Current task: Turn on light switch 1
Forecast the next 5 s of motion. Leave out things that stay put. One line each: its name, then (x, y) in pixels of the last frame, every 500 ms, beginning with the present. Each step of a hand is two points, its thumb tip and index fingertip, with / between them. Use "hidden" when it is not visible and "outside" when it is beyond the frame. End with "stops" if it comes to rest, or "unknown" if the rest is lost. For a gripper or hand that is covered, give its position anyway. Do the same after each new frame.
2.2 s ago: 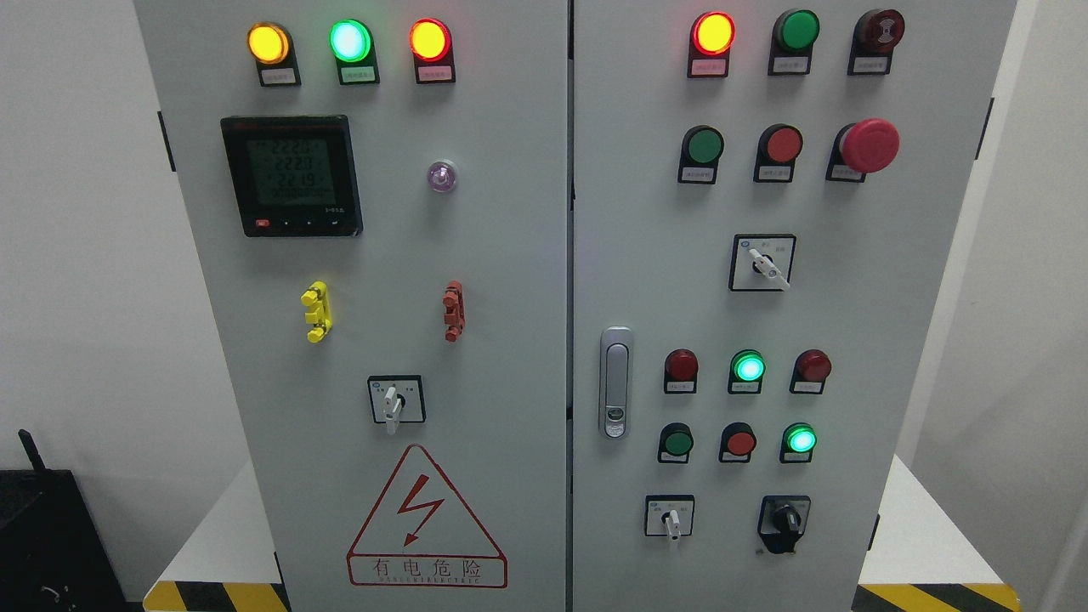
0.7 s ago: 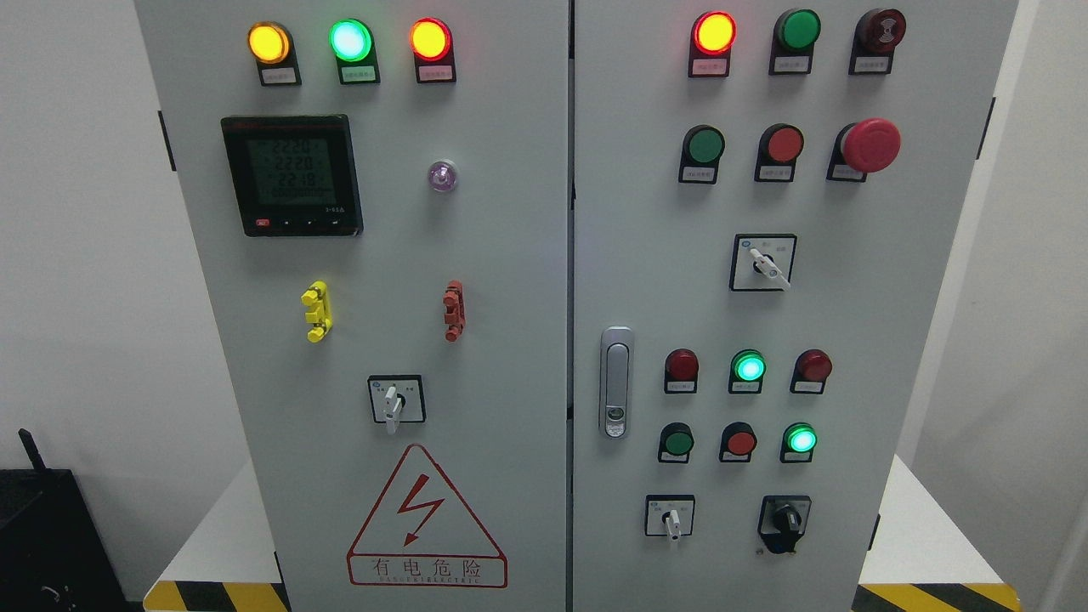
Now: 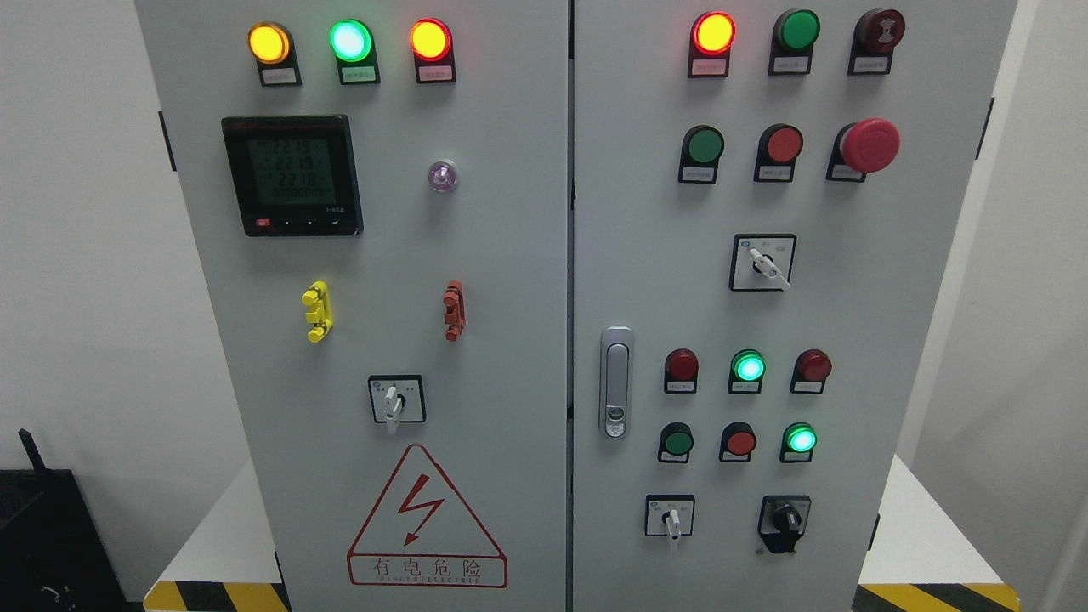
grey robot hand: outside outside outside outside outside (442, 566)/(423, 542) (436, 563)/(417, 542) (427, 542)/(408, 532) (416, 511)/(396, 510) (405, 485)/(386, 489) (396, 465)/(379, 470)

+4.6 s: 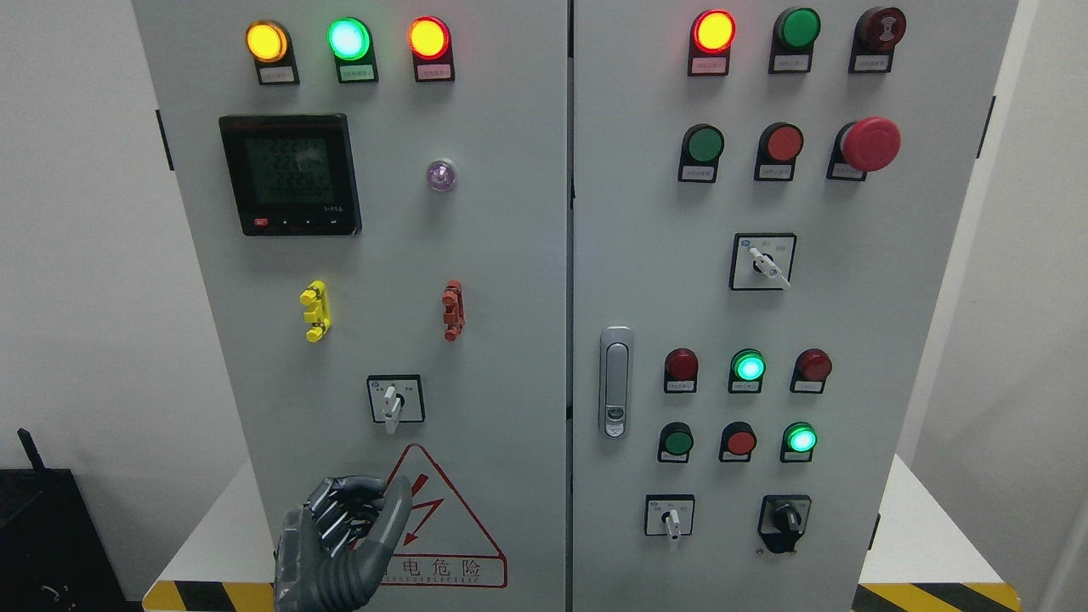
grey robot hand: (403, 479)/(384, 485) (394, 461)/(377, 466) (391, 450)/(374, 451) (383, 440)/(366, 440) (380, 430)/(361, 433) (386, 424)/(367, 428) (389, 419)/(372, 425) (392, 414)/(375, 421) stops

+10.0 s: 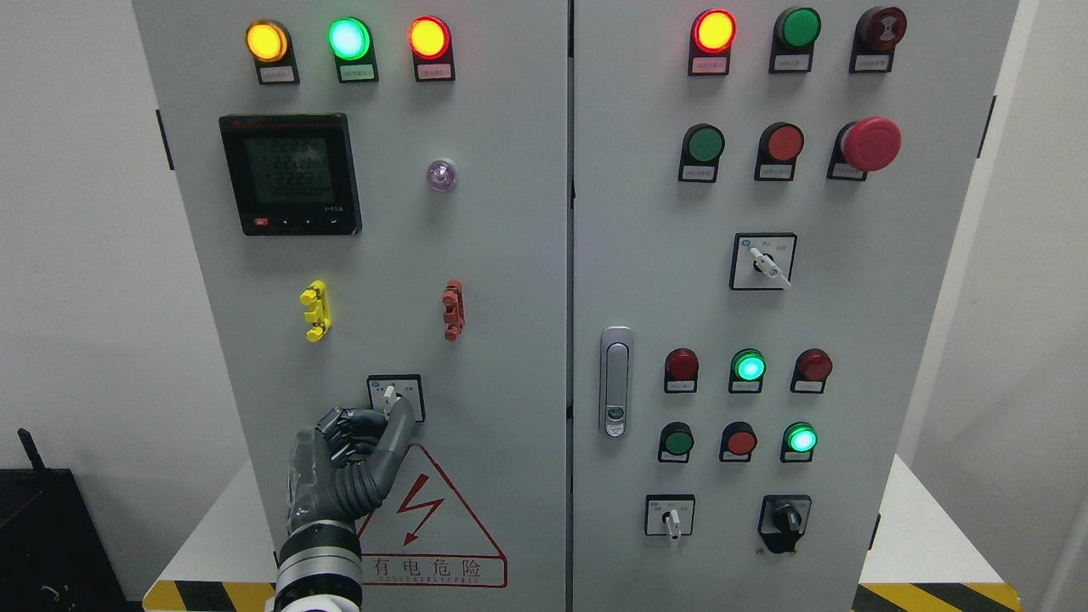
grey robot hand: (405, 401)/(384, 415) (405, 401)/(384, 415) (405, 400)/(384, 415) (404, 399)/(384, 415) (402, 398)/(382, 414) (400, 396)/(380, 413) (400, 396)/(379, 413) (405, 392)/(376, 414) (401, 410)/(368, 432) (379, 462)/(351, 476) (356, 515)/(335, 520)

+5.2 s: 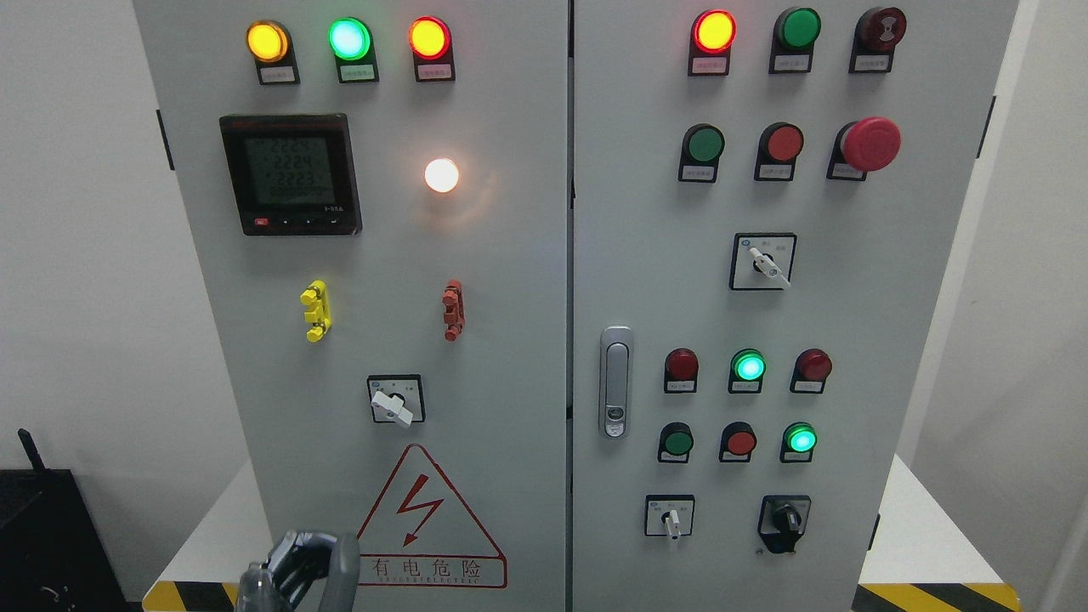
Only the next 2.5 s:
robot's left hand: (357, 548) outside outside outside outside outside

